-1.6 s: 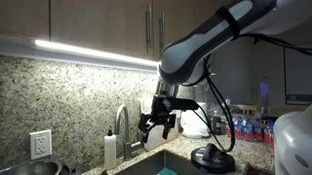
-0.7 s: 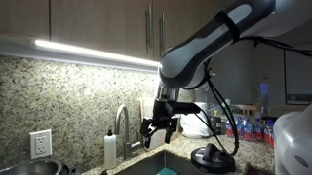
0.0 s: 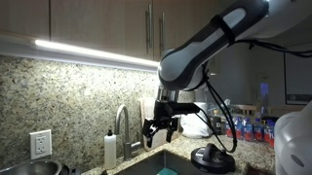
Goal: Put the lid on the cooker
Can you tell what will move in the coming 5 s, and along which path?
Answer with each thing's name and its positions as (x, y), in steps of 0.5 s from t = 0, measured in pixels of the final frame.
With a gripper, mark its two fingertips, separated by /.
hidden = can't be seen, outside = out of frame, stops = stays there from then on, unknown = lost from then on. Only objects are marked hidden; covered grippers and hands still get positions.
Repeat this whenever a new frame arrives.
gripper: (168, 142)/(150, 147) (185, 140)/(169, 143) (207, 138)/(191, 136) (213, 143)/(198, 137) (220, 149)/(203, 141) (223, 147)/(207, 140) (218, 148)/(203, 141) (218, 148)/(203, 140) (216, 149)/(202, 141) (211, 151)/(198, 142) (203, 151)/(196, 145)

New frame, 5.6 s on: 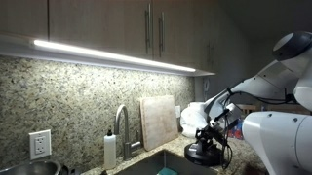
black cooker lid: (204, 154) (202, 154) (199, 149) (197, 145) (193, 141) (190, 139) (192, 141) (192, 142) (186, 144) (178, 147) (169, 152)
gripper: (196, 144)/(196, 144) (193, 145)/(192, 145) (194, 140)/(193, 140) (194, 138)/(193, 138) (190, 133)/(189, 133) (187, 132)/(187, 132) (189, 134)/(188, 134) (189, 135)/(188, 135) (183, 135)/(183, 135) (174, 139)/(173, 139) (165, 144)/(165, 144)

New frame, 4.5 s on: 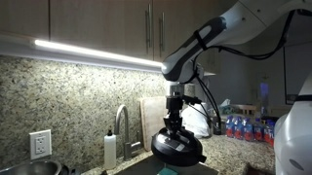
black cooker lid: (177, 147) (168, 152) (164, 154) (161, 154) (157, 155) (145, 153) (128, 151) (114, 162) (98, 162) (81, 156) (75, 152)
gripper: (173, 139)/(173, 139) (165, 144)/(164, 144) (160, 146)/(160, 147) (158, 145)/(158, 145) (155, 149)/(155, 150) (144, 143)/(143, 144) (127, 139)/(126, 140) (114, 154)/(113, 155) (98, 153)/(97, 154) (83, 146)/(82, 147) (78, 142)/(77, 143)

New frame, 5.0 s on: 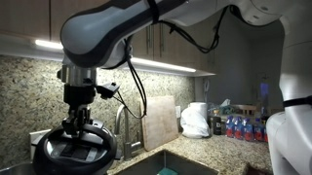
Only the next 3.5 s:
black cooker lid: (75, 152) (78, 152) (81, 152) (76, 154) (56, 153) (34, 153) (17, 162) (11, 164)
gripper: (78, 142)/(77, 143) (77, 143)/(76, 144) (86, 142)/(85, 143) (82, 145)/(81, 146) (57, 143)/(57, 144) (43, 145)/(42, 146) (12, 156)/(11, 158) (2, 157)/(1, 158)

